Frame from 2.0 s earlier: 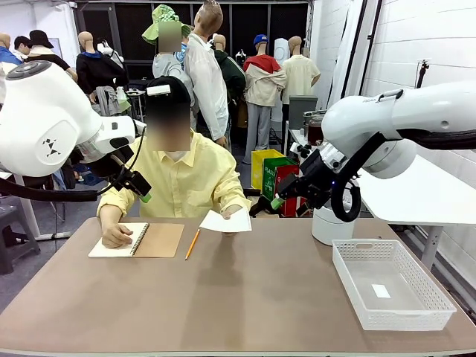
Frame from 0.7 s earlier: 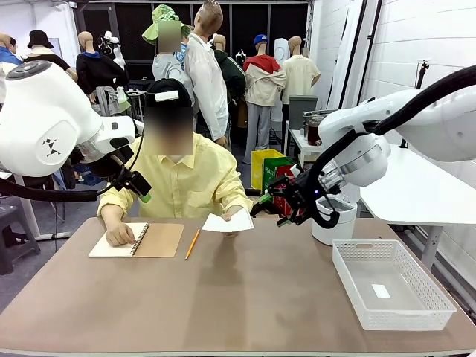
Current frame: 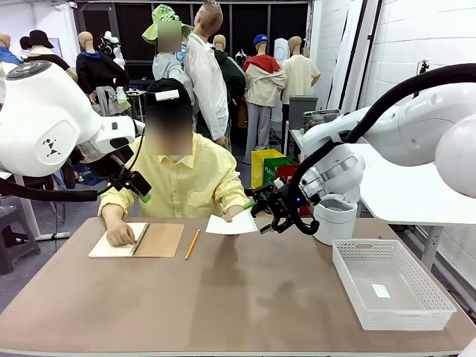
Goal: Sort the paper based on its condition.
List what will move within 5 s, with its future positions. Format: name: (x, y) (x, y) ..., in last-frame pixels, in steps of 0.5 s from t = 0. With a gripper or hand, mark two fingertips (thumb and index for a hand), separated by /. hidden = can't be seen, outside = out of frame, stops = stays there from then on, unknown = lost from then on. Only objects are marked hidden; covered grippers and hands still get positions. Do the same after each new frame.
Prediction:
flat white paper sheet: (233, 223) (234, 223) (234, 223) (240, 225) (253, 231) (295, 231) (333, 241) (357, 246) (367, 254) (368, 263) (369, 273)
orange pencil: (193, 244) (193, 244) (193, 244) (193, 244) (193, 244) (193, 244) (166, 223) (119, 219) (108, 228) (111, 231) (111, 231)
hand on the left: (135, 239)/(133, 243) (135, 239)/(133, 243) (135, 240)/(133, 244) (135, 240)/(133, 244) (135, 240)/(133, 244) (134, 240)/(133, 244) (149, 221)/(145, 227) (123, 227)/(121, 233) (121, 239)/(119, 244) (125, 244)/(122, 248) (125, 244)/(122, 248)
hand on the right: (228, 221)/(228, 232) (228, 221)/(228, 232) (229, 220)/(228, 232) (226, 219)/(225, 230) (220, 218)/(217, 228) (196, 236)/(203, 240) (168, 217)/(171, 222) (144, 224)/(142, 236) (140, 227)/(131, 246) (138, 227)/(129, 249) (138, 228)/(129, 249)
robot's right gripper: (260, 234)/(245, 211) (252, 230)/(242, 215) (249, 227)/(244, 220) (247, 223)/(247, 223) (254, 221)/(254, 220) (299, 217)/(299, 217) (340, 225)/(339, 225) (364, 232)/(364, 232) (379, 244)/(378, 244) (376, 256)/(375, 256) (373, 266)/(373, 266)

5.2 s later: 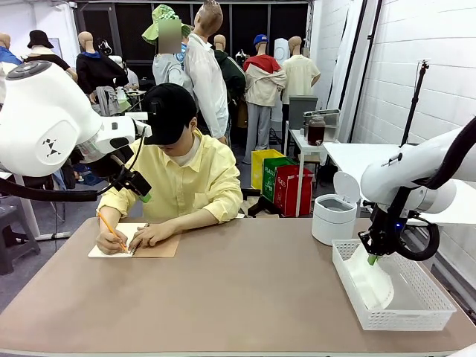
flat white paper sheet: (370, 277) (372, 281) (375, 285) stops
robot's right gripper: (373, 265)/(373, 265) (379, 269)/(370, 268) (396, 266)/(370, 263) (408, 256)/(374, 253) (408, 256)/(373, 252) (408, 256)/(373, 252) (408, 256)/(373, 252) (408, 255)/(373, 252) (393, 225)/(361, 225) (359, 194)/(334, 201) (346, 187)/(325, 197)

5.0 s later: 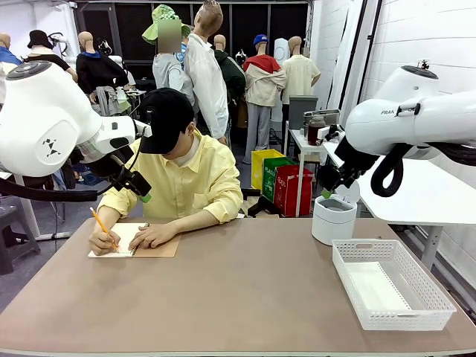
robot's right gripper: (346, 187)/(325, 197) (341, 186)/(320, 194) (331, 180)/(311, 188) (326, 184)/(310, 194) stops

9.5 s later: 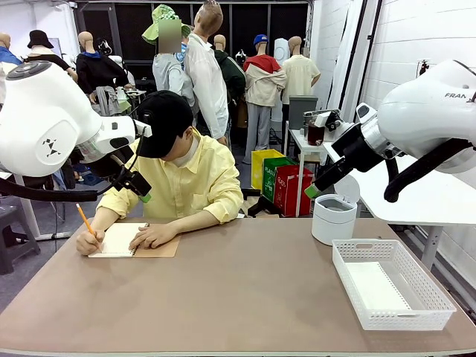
orange pencil: (88, 228) (88, 227) (88, 227) (87, 227) (86, 227) (85, 227) (84, 227) (84, 227) (98, 225) (123, 222) (143, 228)
hand on the left: (101, 240)/(99, 247) (101, 240)/(98, 246) (100, 240)/(97, 247) (98, 240)/(96, 247) (98, 240)/(95, 247) (97, 240)/(94, 247) (96, 240)/(93, 246) (96, 240)/(93, 246) (103, 234)/(99, 239) (117, 225)/(111, 227) (127, 226)/(121, 233)
hand on the right: (139, 228)/(129, 248) (139, 228)/(129, 248) (139, 228)/(129, 248) (139, 228)/(129, 248) (139, 228)/(129, 248) (139, 228)/(129, 248) (139, 228)/(129, 248) (139, 228)/(129, 248) (140, 225)/(133, 243) (143, 219)/(139, 233) (147, 225)/(148, 231)

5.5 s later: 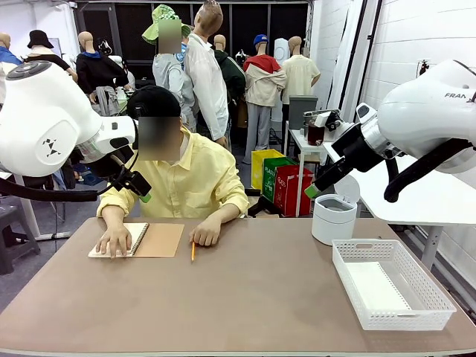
white notebook page: (118, 239) (119, 238) (121, 236) (132, 226) (150, 209) (170, 195) (160, 201) (161, 202) (164, 202) (169, 199) (164, 197)
hand on the left: (129, 248)/(124, 254) (131, 238)/(126, 247) (134, 238)/(126, 250) (151, 225)/(145, 236) (173, 197)/(170, 208) (175, 178)/(170, 185) (157, 194)/(154, 200) (159, 197)/(155, 202) (163, 197)/(161, 204) (165, 195)/(168, 206) (163, 196)/(167, 206)
hand on the right: (190, 236)/(192, 242) (169, 229)/(170, 237) (151, 232)/(148, 245) (148, 238)/(142, 252) (147, 238)/(142, 250) (151, 231)/(147, 242) (169, 206)/(168, 211) (173, 206)/(169, 211) (172, 201)/(167, 208) (168, 197)/(167, 203) (168, 195)/(161, 200)

